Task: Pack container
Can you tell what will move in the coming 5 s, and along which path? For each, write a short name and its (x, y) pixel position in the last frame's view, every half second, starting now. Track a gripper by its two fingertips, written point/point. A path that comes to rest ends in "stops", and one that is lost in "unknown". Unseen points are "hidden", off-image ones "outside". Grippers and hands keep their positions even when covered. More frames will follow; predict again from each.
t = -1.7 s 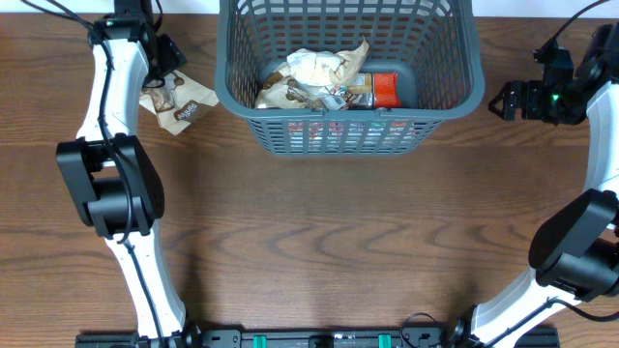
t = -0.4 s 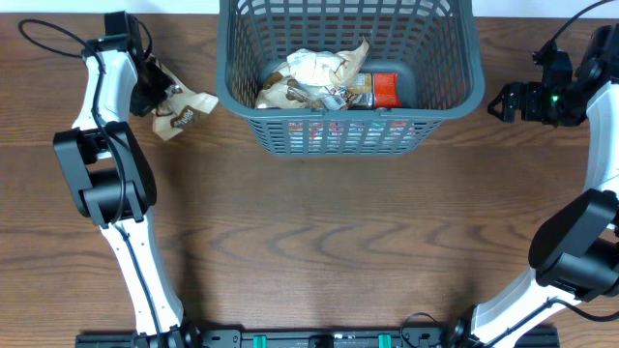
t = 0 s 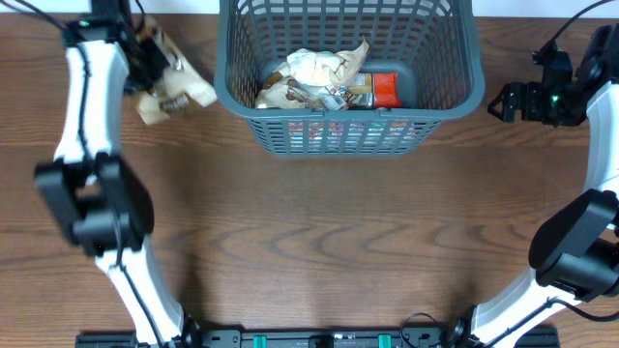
beige and brown snack pouch: (171, 76) (233, 65) (290, 50) (324, 41) (316, 54) (309, 65) stops
robot's left gripper: (149, 67)/(150, 66) (183, 16)/(184, 16) (292, 8)/(292, 10) (322, 38)/(323, 39) (302, 26)/(322, 72) outside/(224, 15) (101, 73)/(172, 79) (127, 159)/(191, 167) (134, 173)/(195, 182) stops
robot's right gripper: (492, 109)/(535, 113) (491, 110)/(534, 114) (491, 111)/(533, 115) (491, 110)/(534, 115) (496, 98)/(540, 100) (537, 50)/(596, 48) (525, 125)/(590, 126) (479, 204)/(539, 203) (465, 224)/(521, 224) (465, 225)/(521, 225) (418, 220)/(472, 193)

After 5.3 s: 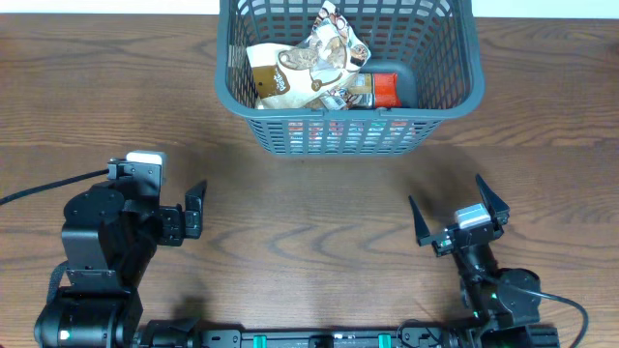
robot's left gripper: (134, 173)/(196, 182) (134, 173)/(196, 182) (134, 173)/(196, 182) (134, 173)/(196, 182) (134, 174)/(195, 183) (135, 173)/(197, 180) (141, 184)/(199, 186) (142, 195)/(197, 195) (144, 196)/(199, 197) stops
robot's right gripper: (414, 198)/(467, 179) (421, 200)/(473, 190) stops

